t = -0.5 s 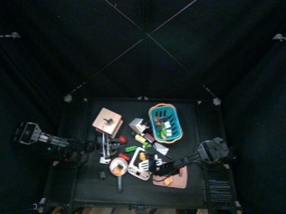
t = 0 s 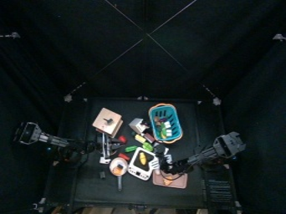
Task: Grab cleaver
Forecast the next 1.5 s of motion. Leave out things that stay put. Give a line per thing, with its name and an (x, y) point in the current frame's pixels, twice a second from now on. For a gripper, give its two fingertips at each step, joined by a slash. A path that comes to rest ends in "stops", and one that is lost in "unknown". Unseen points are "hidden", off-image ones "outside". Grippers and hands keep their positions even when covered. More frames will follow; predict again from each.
right gripper: (151, 162)/(166, 151) (163, 165)/(177, 153) (167, 164)/(180, 153) (168, 162)/(180, 151)

